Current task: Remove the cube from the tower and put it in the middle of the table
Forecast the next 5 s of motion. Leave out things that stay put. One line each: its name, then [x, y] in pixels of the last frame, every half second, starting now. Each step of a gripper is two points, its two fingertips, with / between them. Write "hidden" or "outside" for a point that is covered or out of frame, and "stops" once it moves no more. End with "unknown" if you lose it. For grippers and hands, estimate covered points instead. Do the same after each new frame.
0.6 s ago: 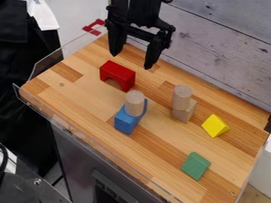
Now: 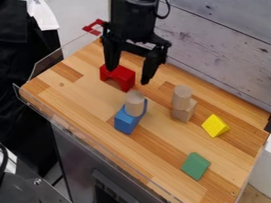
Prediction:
plain wooden cylinder: [135, 103] [135, 103] [135, 103] [135, 103] [134, 103] [141, 88] [160, 68] [181, 78] [196, 102] [181, 117] [173, 131]
black robot gripper: [111, 70]/[144, 83] [111, 78]/[145, 91] [112, 87]/[146, 99] [113, 95]/[147, 106] [116, 103]/[142, 111] [126, 90]/[149, 97] [146, 70]/[169, 79] [166, 79]/[190, 89] [181, 103]/[205, 113] [165, 118]/[188, 128] [156, 133]/[178, 144]

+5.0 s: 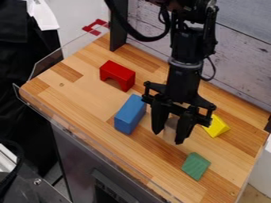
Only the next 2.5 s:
plain wooden cylinder: [173, 131] [170, 136] [168, 141] [167, 144] stops
black robot gripper: [156, 133]/[178, 144] [153, 137]/[178, 149] [151, 141]/[178, 155] [140, 120]/[171, 133] [125, 82]/[160, 95] [113, 51]/[151, 64]

